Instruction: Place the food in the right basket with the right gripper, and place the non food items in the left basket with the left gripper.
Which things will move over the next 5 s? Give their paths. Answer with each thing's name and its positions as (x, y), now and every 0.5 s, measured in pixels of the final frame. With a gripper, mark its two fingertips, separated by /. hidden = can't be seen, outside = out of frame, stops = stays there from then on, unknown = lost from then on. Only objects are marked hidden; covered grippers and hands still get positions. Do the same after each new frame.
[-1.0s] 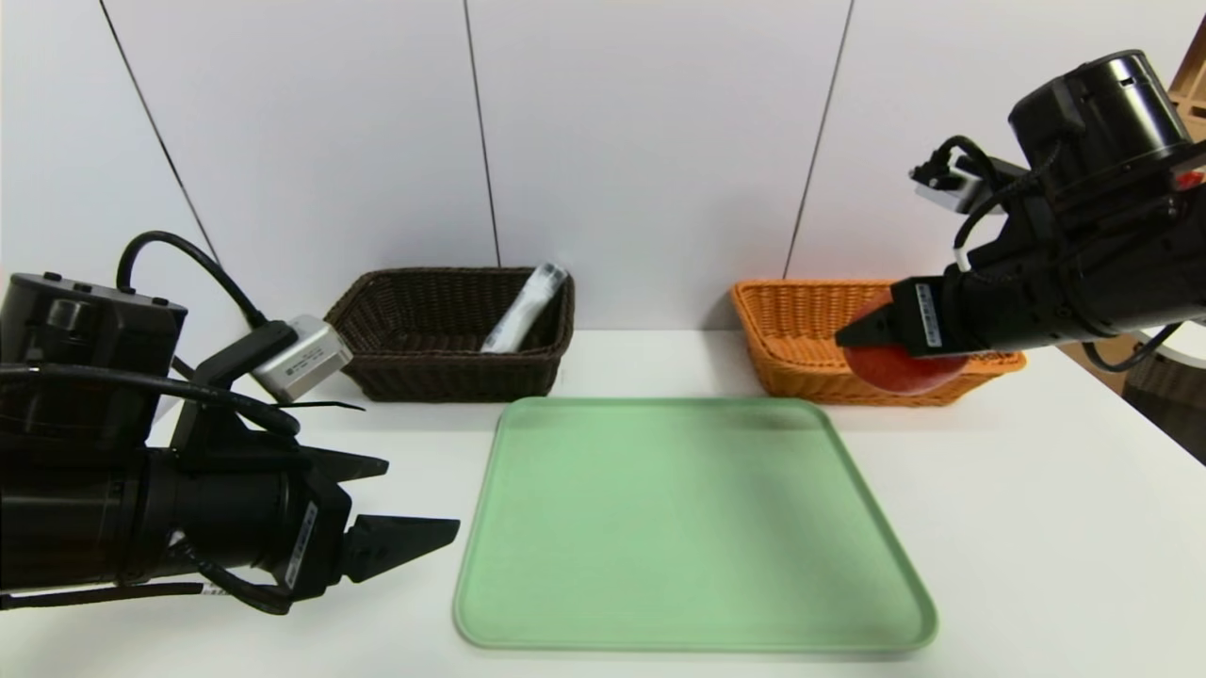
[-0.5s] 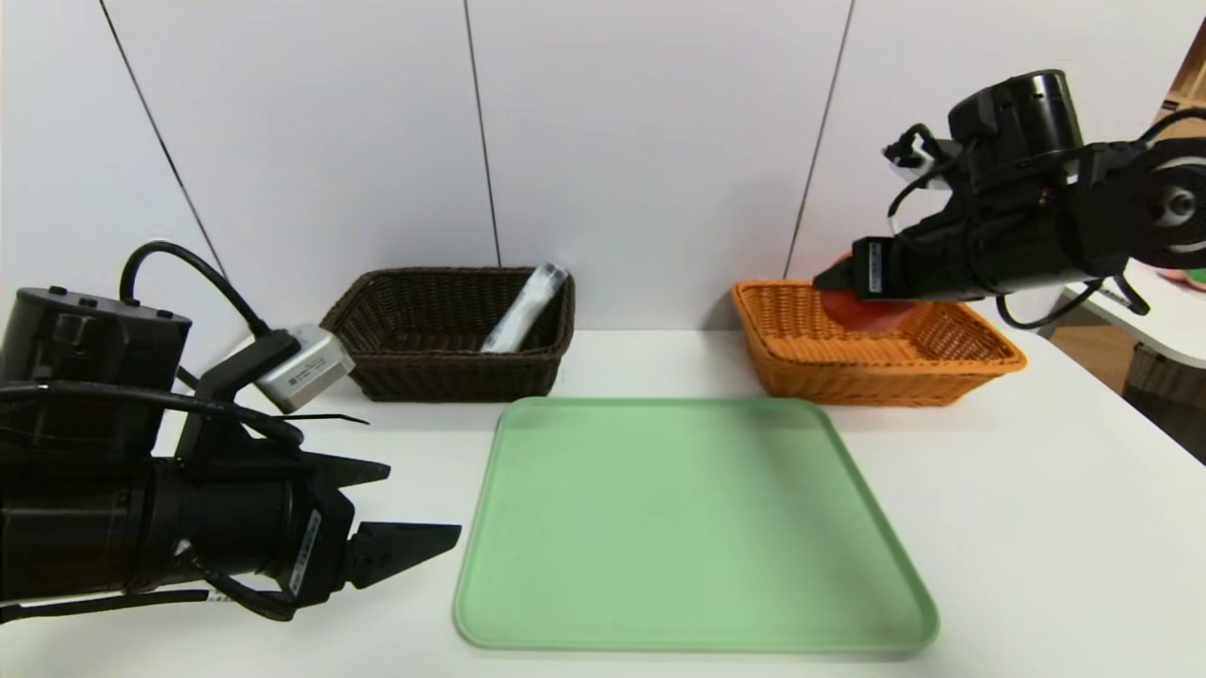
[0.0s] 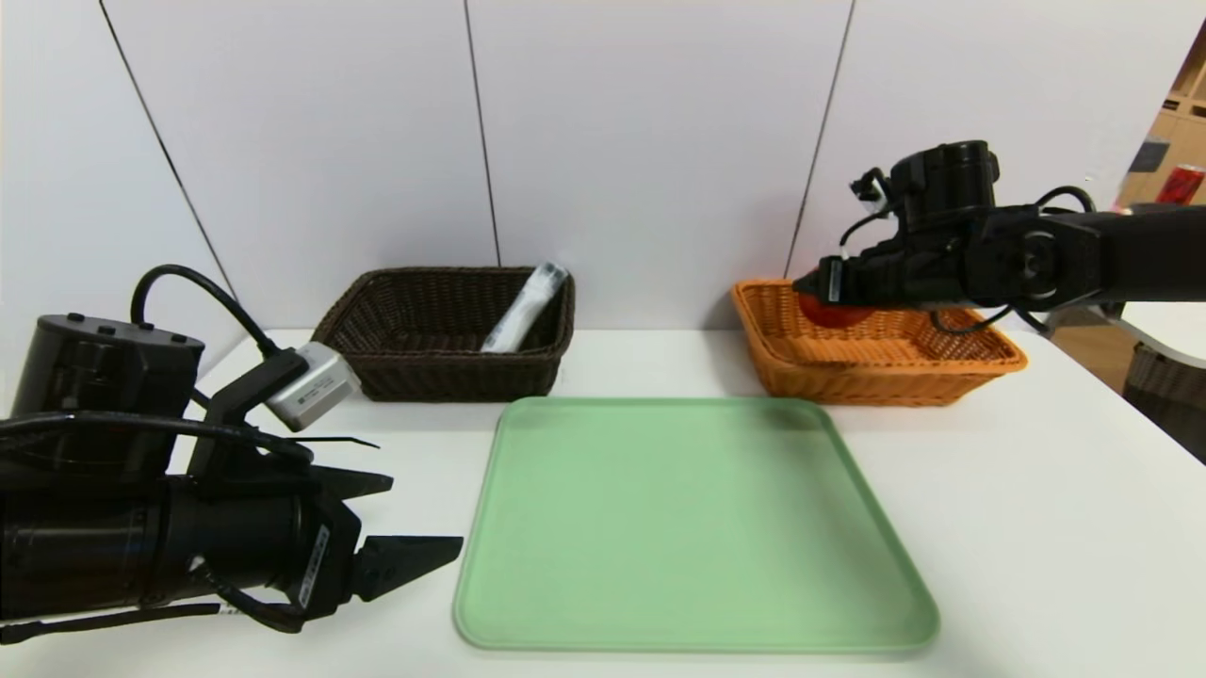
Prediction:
red apple: (835, 296) (837, 313) (837, 313) (808, 327) (813, 331) stops
robot's left gripper: (384, 484)/(456, 537) (388, 491)/(459, 542) (388, 492)/(459, 543) (389, 493)/(459, 544) (383, 475)/(454, 527) (336, 423)/(421, 468) (255, 401)/(361, 434) (179, 405)/(298, 438) (41, 491)/(176, 532) outside/(70, 665) outside
robot's right gripper: (804, 278)/(857, 280) (807, 297)/(857, 297) (806, 296)/(857, 296) (800, 295)/(863, 294) (811, 275)/(883, 275) (855, 286)/(944, 283) (934, 345)/(1038, 334) (1117, 458)/outside outside outside outside

